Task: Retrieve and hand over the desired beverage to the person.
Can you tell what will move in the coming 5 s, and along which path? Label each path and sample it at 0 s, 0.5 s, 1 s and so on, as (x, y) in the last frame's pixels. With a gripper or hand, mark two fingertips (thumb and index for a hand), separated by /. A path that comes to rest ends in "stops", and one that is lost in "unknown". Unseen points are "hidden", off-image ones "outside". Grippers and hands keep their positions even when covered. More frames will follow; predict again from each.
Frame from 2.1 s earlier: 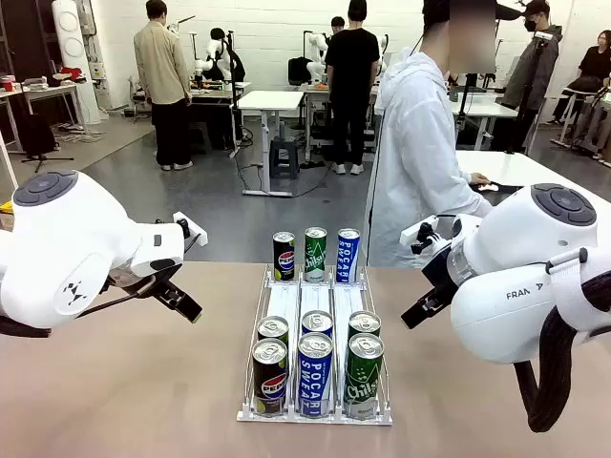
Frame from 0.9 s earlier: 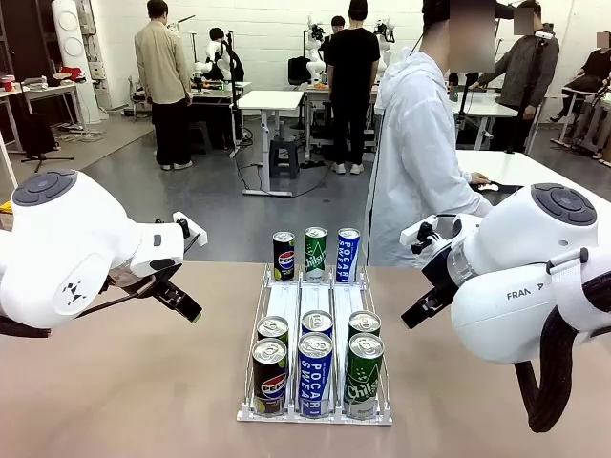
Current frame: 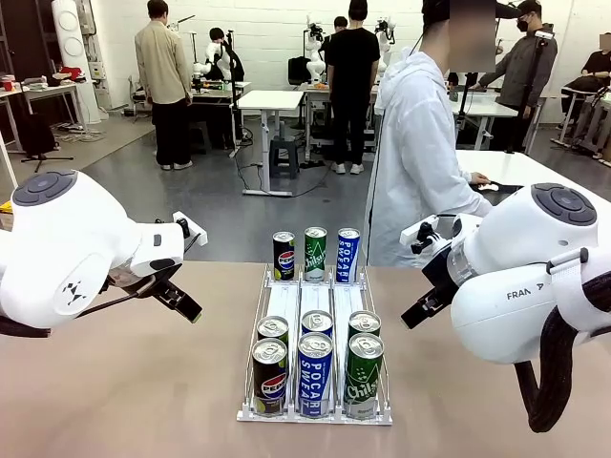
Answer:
black serving tray: (518, 205) hidden (518, 205) (518, 205) (515, 204) (509, 202) (480, 199) (446, 195) (372, 192) (315, 190) (317, 187)
hand on the left: (539, 223)/(537, 229) (539, 223)/(537, 229) (540, 224)/(537, 229) (541, 225)/(537, 229) (535, 224)/(529, 228) (525, 222)/(516, 227) (455, 212)/(447, 217) (384, 194)/(380, 201) (306, 184)/(303, 193) (258, 177)/(253, 187) (256, 173)/(253, 181)
hand on the right: (479, 182)/(490, 182) (479, 182)/(490, 182) (479, 182)/(490, 182) (479, 182)/(490, 182) (481, 180)/(492, 180) (484, 177)/(495, 177) (490, 178)/(500, 181) (486, 182)/(493, 189) (426, 184)/(430, 194) (383, 186)/(387, 196) (389, 183)/(391, 193)
robot's left gripper: (196, 318)/(165, 296) (200, 291)/(170, 265) (173, 216)/(139, 180) (167, 208)/(133, 169) (141, 201)/(121, 181) (31, 149)/(10, 151) (19, 142)/outside stops
robot's right gripper: (438, 303)/(406, 324) (444, 263)/(411, 286) (499, 174)/(454, 208) (511, 173)/(464, 210) (525, 177)/(489, 191) outside outside stops

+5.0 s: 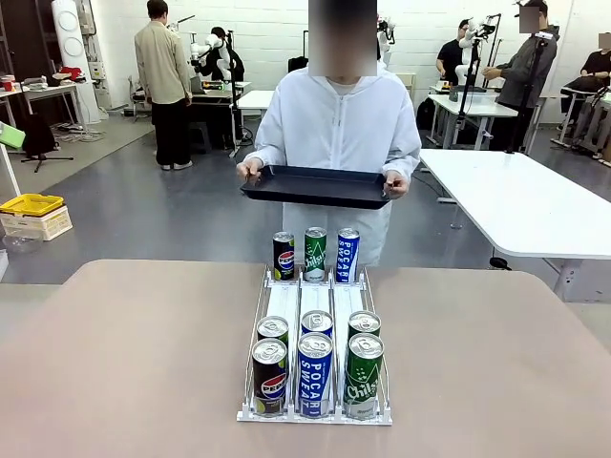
blue Pocari Sweat can: (347, 256) (347, 256) (347, 256) (347, 256) (347, 256) (347, 256) (348, 250) (349, 235) (350, 220) (356, 165) (355, 149)
hand on the left: (256, 173)/(253, 181) (249, 174)/(246, 183) (242, 175)/(239, 184) (235, 177)/(232, 186) (243, 177)/(240, 186) (251, 180)/(248, 189) stops
hand on the right: (389, 183)/(391, 193) (386, 182)/(389, 192) (383, 181)/(386, 191) (381, 180)/(384, 190) (382, 181)/(385, 190) (381, 184)/(388, 193) (370, 185)/(386, 196) (356, 189)/(376, 199) (342, 192)/(367, 202) (345, 134)/(373, 141) (344, 117)/(372, 127)

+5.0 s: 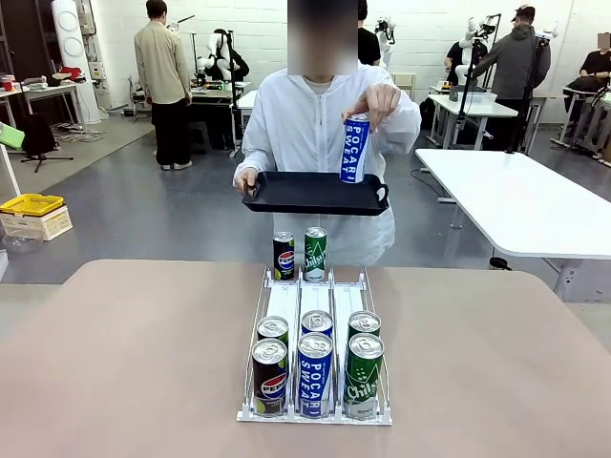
blue Pocari Sweat can: (355, 149) (352, 172) (350, 230) (349, 257) stops
hand on the right: (344, 117)/(372, 127) (344, 139)/(372, 149) (340, 205)/(366, 214) (349, 222)/(373, 235) (368, 203)/(382, 217) (375, 193)/(376, 203) (375, 192)/(377, 202) (376, 188)/(381, 200) (379, 184)/(385, 197) stops
robot's left gripper: (19, 142)/outside (19, 142)/outside (19, 142)/outside (19, 142)/outside (19, 142)/outside (163, 229)/(134, 213) (265, 292)/(210, 270) (325, 273)/(266, 271) (330, 274)/(271, 273) (330, 273)/(271, 272) (343, 301)/(281, 302)

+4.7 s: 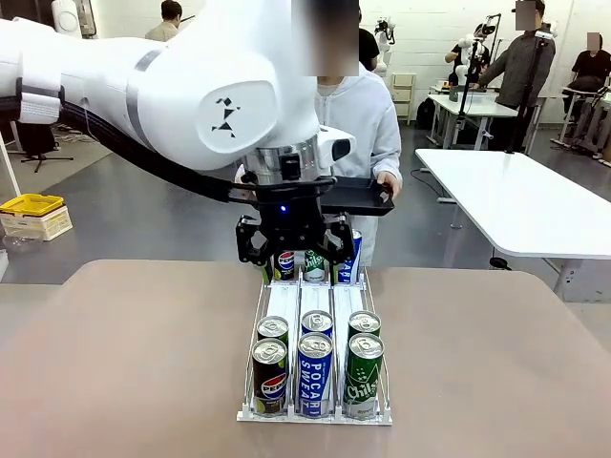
robot's left gripper: (331, 277)/(272, 276) (342, 319)/(280, 319) (342, 341)/(282, 340) (346, 350)/(289, 340) (339, 355)/(283, 343) (341, 355)/(284, 347) (338, 355)/(281, 348) (340, 354)/(283, 347) (341, 354)/(284, 348) (344, 353)/(287, 348) (344, 349)/(288, 345)

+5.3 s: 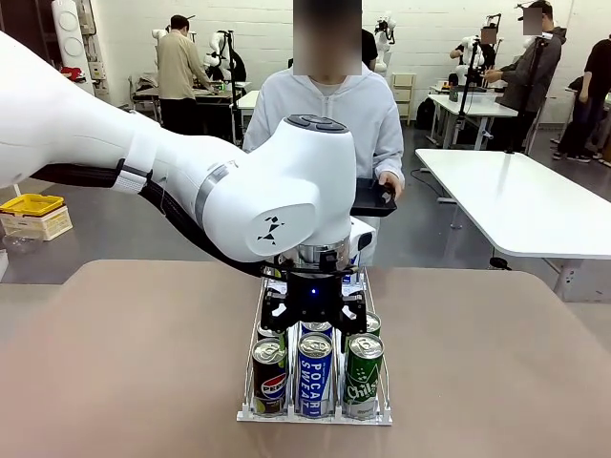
black serving tray: (323, 196) (323, 196) (323, 196) (324, 194) (325, 193) (326, 191) (321, 187) (319, 204) (314, 230) (309, 234) (309, 234)
blue Pocari Sweat can: (314, 375) (314, 375) (314, 375) (314, 321) (313, 267) (315, 222) (322, 211) stops
blue Pocari Sweat can: (316, 349) (316, 349) (316, 349) (316, 358) (315, 368) (315, 375) stops
hand on the left: (258, 184)/(255, 194) (258, 184)/(255, 194) (258, 184)/(255, 194) (261, 182)/(257, 192) (264, 180)/(259, 190) (264, 177)/(258, 187) (252, 170)/(248, 183) (240, 181)/(234, 198) (229, 204)/(221, 226) (223, 210)/(215, 233) (222, 209)/(214, 233)
hand on the right: (381, 182)/(389, 196) (381, 182)/(389, 196) (381, 183)/(389, 197) (385, 182)/(391, 196) (390, 181)/(393, 196) (394, 179)/(395, 195) (395, 171)/(396, 190) (405, 188)/(406, 213) (405, 205)/(409, 239) (400, 207)/(406, 241) (399, 205)/(406, 239)
robot's left gripper: (343, 348)/(287, 345) (339, 348)/(296, 345) (334, 348)/(301, 346) (334, 346)/(301, 344) (336, 264)/(296, 260) (337, 180)/(295, 179) (344, 171)/(305, 170) stops

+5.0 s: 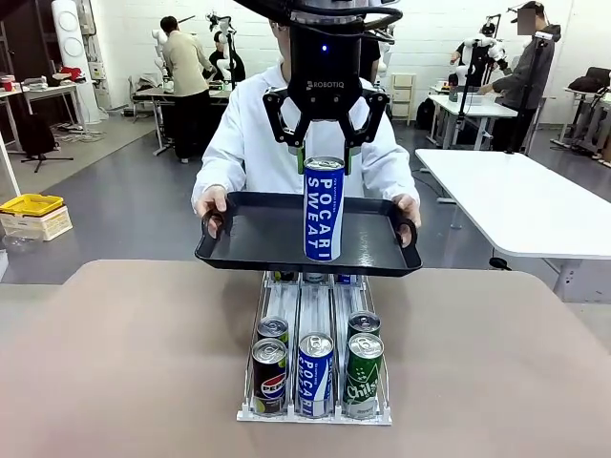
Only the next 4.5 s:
black serving tray: (309, 234) (312, 234) (313, 232) (314, 229) (315, 228) (317, 228) (319, 228) (319, 230) (317, 222) (315, 197)
blue Pocari Sweat can: (324, 209) (321, 202) (315, 189) (306, 185) (299, 191) (296, 200) (293, 209) (293, 213) (293, 205) (293, 179)
hand on the left: (222, 209)/(214, 233) (225, 208)/(217, 231) (224, 207)/(219, 229) (222, 204)/(220, 225) (223, 204)/(221, 225) (224, 204)/(223, 226) (225, 205)/(225, 228) (227, 206)/(226, 229) (228, 200)/(227, 221) (233, 179)/(233, 196)
hand on the right: (399, 205)/(406, 239) (403, 205)/(409, 240) (406, 206)/(412, 238) (406, 207)/(412, 235) (406, 207)/(412, 235) (407, 208)/(413, 235) (408, 209)/(414, 235) (407, 211)/(414, 236) (406, 205)/(411, 228) (395, 184)/(403, 202)
robot's left gripper: (345, 172)/(306, 171) (345, 171)/(306, 170) (336, 156)/(302, 155) (325, 157)/(293, 156) (310, 161)/(280, 161) (308, 172)/(279, 172) (313, 171)/(274, 171) (318, 168)/(270, 169) (318, 165)/(269, 165) (310, 155)/(253, 153)

